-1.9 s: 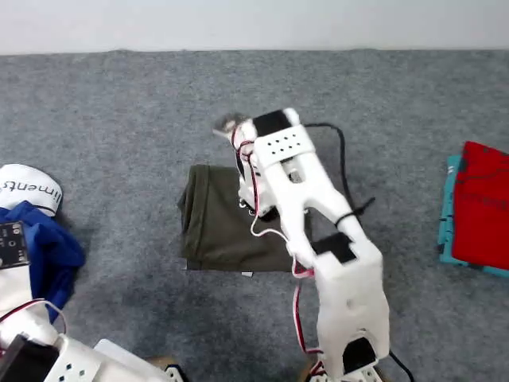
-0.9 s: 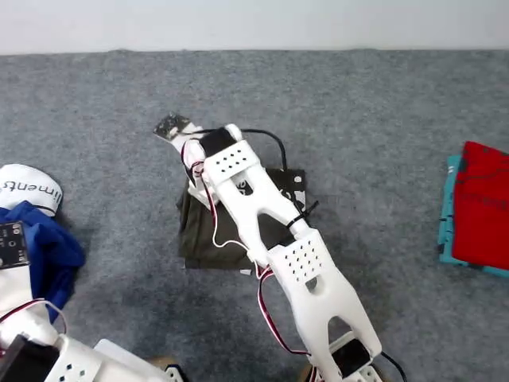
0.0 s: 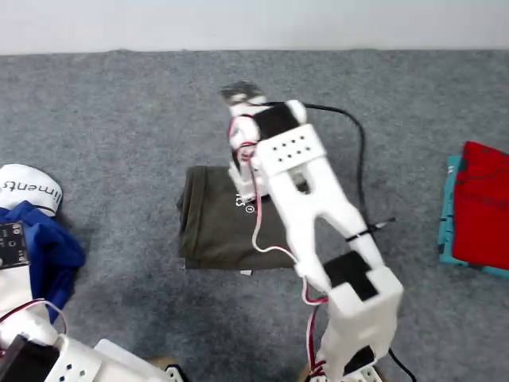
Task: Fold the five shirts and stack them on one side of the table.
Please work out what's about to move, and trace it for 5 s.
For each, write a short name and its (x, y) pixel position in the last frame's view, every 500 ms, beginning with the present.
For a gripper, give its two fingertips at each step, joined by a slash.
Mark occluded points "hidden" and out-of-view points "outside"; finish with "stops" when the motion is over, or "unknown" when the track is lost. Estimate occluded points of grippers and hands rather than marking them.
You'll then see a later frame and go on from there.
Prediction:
dark olive shirt: (244, 218) (244, 218) (244, 218) (246, 217) (274, 210) (317, 192) (326, 188) (326, 188) (326, 193) stops
right gripper: (258, 198)/(270, 192) (264, 214)/(291, 211) (270, 229)/(312, 229) (280, 227)/(302, 225) (323, 206)/(333, 202) (370, 181)/(381, 174) (375, 174)/(398, 159) (336, 213)/(360, 202) (321, 238)/(355, 231) (320, 214)/(356, 212) (324, 181)/(360, 191)

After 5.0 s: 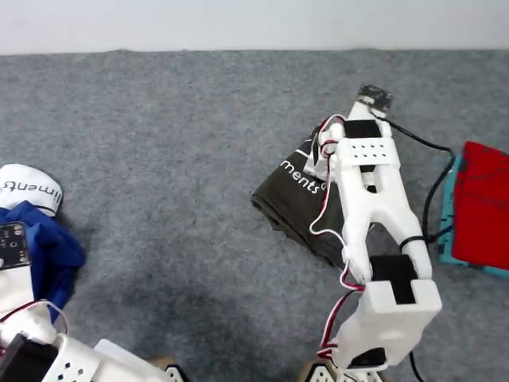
dark olive shirt: (326, 193) (325, 190) (326, 189) (378, 193) (450, 185) (478, 195) (487, 205) stops
left gripper: (6, 306)/(21, 306) (6, 306)/(21, 306) (6, 306)/(21, 306) (6, 306)/(21, 306) (6, 306)/(21, 306) (6, 306)/(21, 306) (6, 306)/(21, 306) (10, 305)/(24, 305) (16, 302)/(31, 302) (16, 298)/(37, 300) (10, 277)/(38, 280)
right gripper: (324, 181)/(360, 191) (331, 183)/(356, 193) (341, 186)/(353, 192) (389, 179)/(397, 180) (459, 177)/(467, 175) (494, 189)/(497, 187) (507, 205)/(507, 204) (507, 218)/(507, 216) (501, 230)/(504, 228) (459, 257)/(476, 255) (430, 280)/(449, 278)

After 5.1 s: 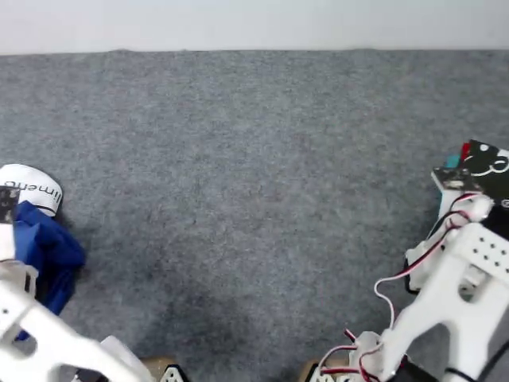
blue shirt: (33, 258) (33, 258) (84, 230) (134, 202) (197, 202) (226, 205) (226, 205) (226, 205) (229, 204) (234, 204) (240, 204)
left gripper: (8, 272)/(38, 275) (14, 256)/(29, 258) (63, 212)/(75, 215) (112, 169)/(122, 172) (163, 162)/(173, 166) (177, 154)/(191, 160) (145, 155)/(172, 166) (95, 164)/(126, 174) (85, 178)/(116, 184) (103, 184)/(134, 191) (153, 209)/(181, 220)
right gripper: (425, 285)/(444, 283) (424, 287)/(442, 286) (424, 288)/(442, 286) (424, 289)/(442, 287) (418, 291)/(436, 288) (398, 289)/(417, 284) (333, 267)/(355, 258) (282, 242)/(303, 232) (291, 223)/(302, 217) (307, 206)/(315, 202) (324, 196)/(332, 192)

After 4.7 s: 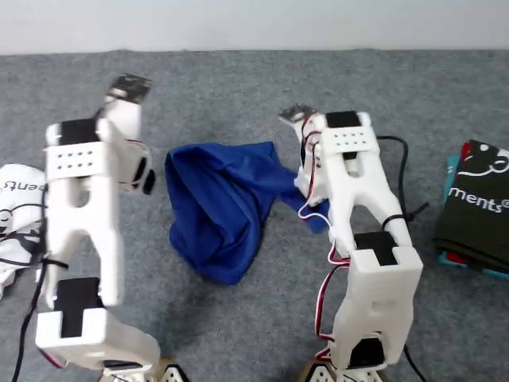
blue shirt: (237, 205) (241, 204) (245, 203) (247, 198) (251, 173) (242, 163) (241, 172) (240, 178) stops
left gripper: (118, 185)/(149, 192) (177, 226)/(203, 238) (225, 261)/(245, 277) (223, 260)/(238, 272) (189, 205)/(197, 210) (122, 170)/(131, 174) (122, 184)/(132, 189) (136, 200)/(153, 209) (173, 206)/(196, 222) (191, 223)/(212, 236) (196, 226)/(209, 235)
right gripper: (315, 201)/(323, 196) (330, 193)/(338, 189) (342, 188)/(350, 183) (345, 184)/(353, 180) (361, 165)/(369, 160) (377, 140)/(385, 136) (374, 143)/(382, 138) (366, 150)/(374, 145) stops

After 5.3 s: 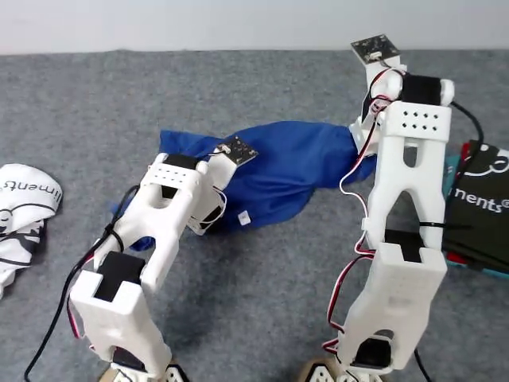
blue shirt: (240, 178) (240, 178) (240, 177) (240, 174) (244, 160) (246, 168) (248, 191) (246, 196) (243, 199) stops
left gripper: (200, 225)/(207, 230) (200, 226)/(207, 231) (199, 222)/(206, 227) (197, 212)/(204, 216) (147, 175)/(156, 181) (120, 186)/(133, 195) (107, 228)/(127, 240) (148, 241)/(170, 258) (197, 232)/(216, 246) (211, 236)/(226, 247) (217, 227)/(224, 232)
right gripper: (364, 152)/(372, 147) (364, 152)/(372, 147) (364, 152)/(372, 147) (364, 152)/(372, 147) (385, 140)/(393, 135) (390, 133)/(398, 128) (386, 130)/(394, 125) (380, 144)/(388, 140) (376, 159)/(384, 154) stops

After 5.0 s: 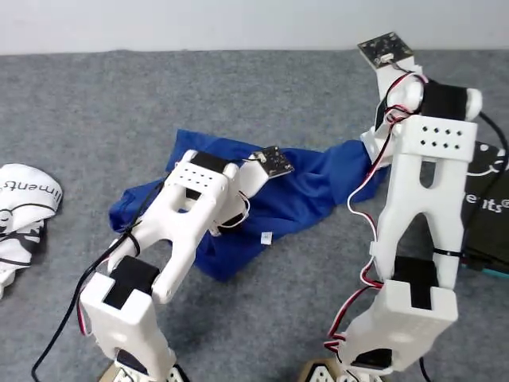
blue shirt: (243, 199) (237, 185) (242, 153) (247, 138) (262, 212) (259, 220) (254, 213) (244, 210) stops
left gripper: (217, 227)/(224, 232) (160, 171)/(168, 177) (98, 118)/(108, 125) (3, 81)/(12, 80) (0, 151)/(10, 153) (37, 150)/(47, 147) (89, 124)/(101, 121) (104, 76)/(118, 74) (118, 127)/(138, 135) (126, 155)/(145, 166) (134, 169)/(147, 176)
right gripper: (375, 162)/(383, 157) (392, 151)/(401, 146) (429, 126)/(439, 121) (480, 68)/(490, 65) (502, 137)/(507, 135) (462, 140)/(476, 135) (407, 132)/(428, 120) (404, 121)/(432, 104) (363, 141)/(390, 128) (297, 146)/(323, 138) (270, 152)/(294, 146)

